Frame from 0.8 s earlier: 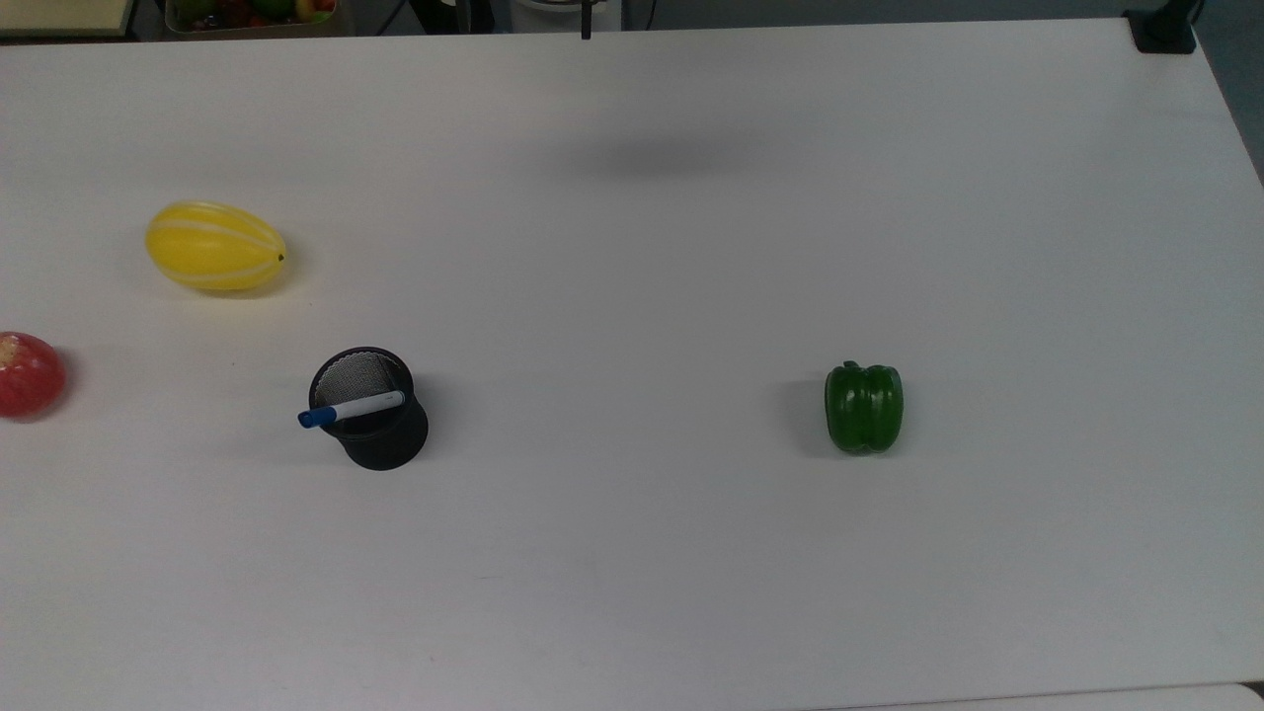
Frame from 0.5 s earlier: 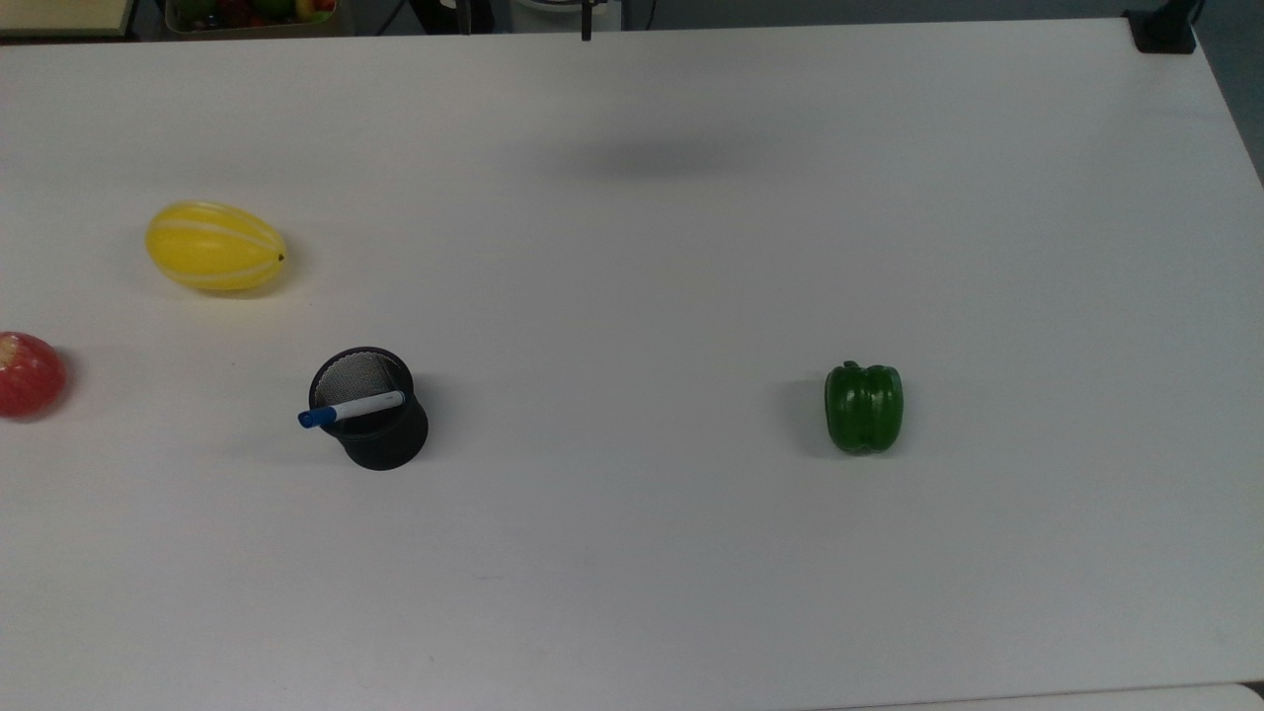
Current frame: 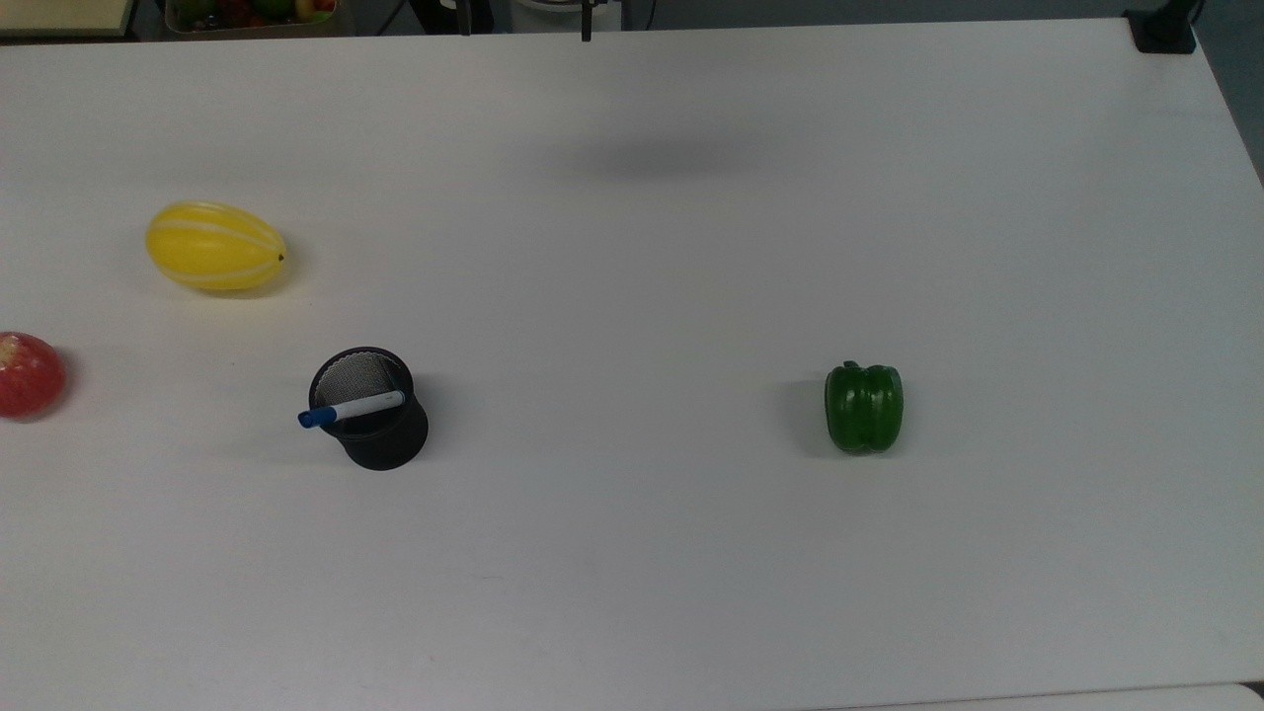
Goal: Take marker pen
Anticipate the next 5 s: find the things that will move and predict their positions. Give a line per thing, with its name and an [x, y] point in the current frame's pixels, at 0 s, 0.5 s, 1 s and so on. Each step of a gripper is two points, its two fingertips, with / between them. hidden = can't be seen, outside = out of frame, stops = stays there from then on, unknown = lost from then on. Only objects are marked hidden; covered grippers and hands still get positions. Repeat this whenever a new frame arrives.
white marker with blue cap: [352, 409] [352, 409] [352, 409] [352, 409] [352, 409] [352, 409] [350, 408] [349, 407] [339, 403] [310, 379] [297, 325]
gripper: [471, 30]/[580, 34] [430, 43]/[541, 52] [370, 130]/[479, 145] [316, 250]/[423, 268] [285, 360]/[387, 380] [275, 414]/[353, 430] [293, 424]/[341, 435] [307, 431]/[328, 435] [305, 431]/[325, 435] [254, 388]/[277, 393] [233, 339]/[258, 344]

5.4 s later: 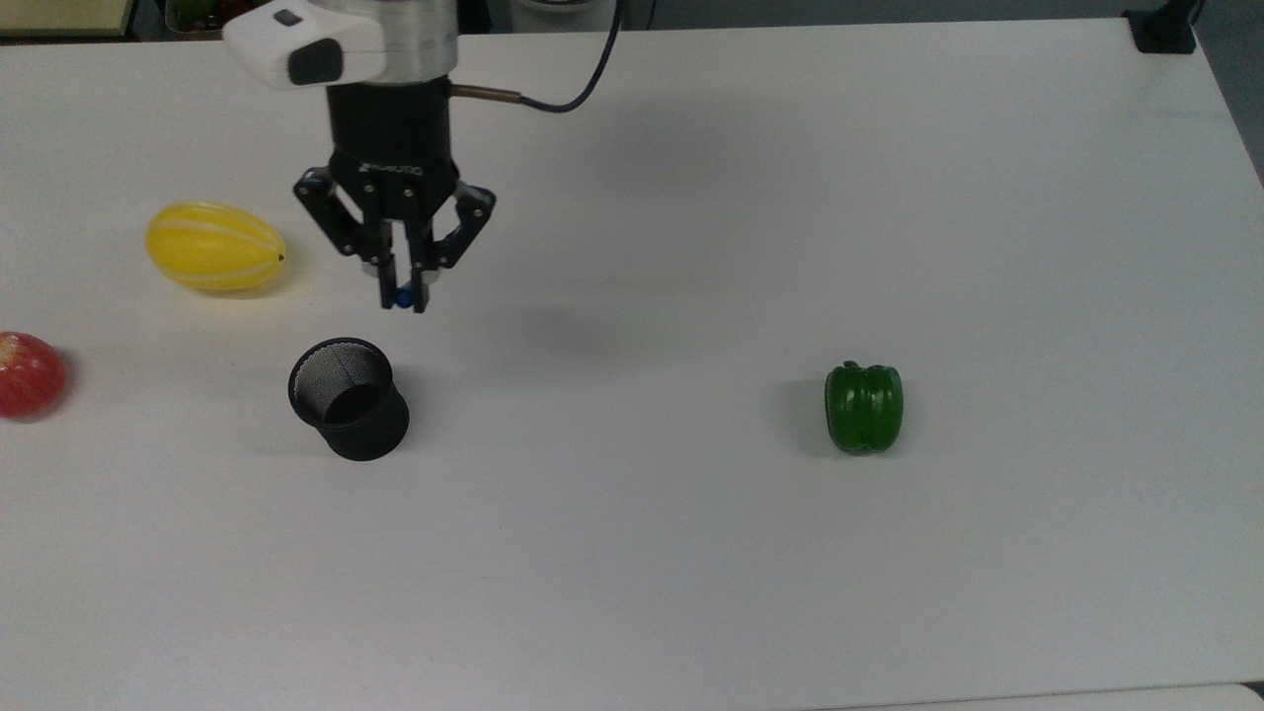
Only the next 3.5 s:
white marker with blue cap: [417, 278] [538, 200] [591, 196] [613, 230] [624, 260] [637, 263] stops
gripper: [383, 307]/[406, 310] [534, 229]/[555, 230] [580, 242]/[599, 242] [611, 286]/[629, 286] [599, 289]/[642, 289] [577, 284]/[663, 285] [541, 207]/[638, 204] [456, 28]/[565, 24]

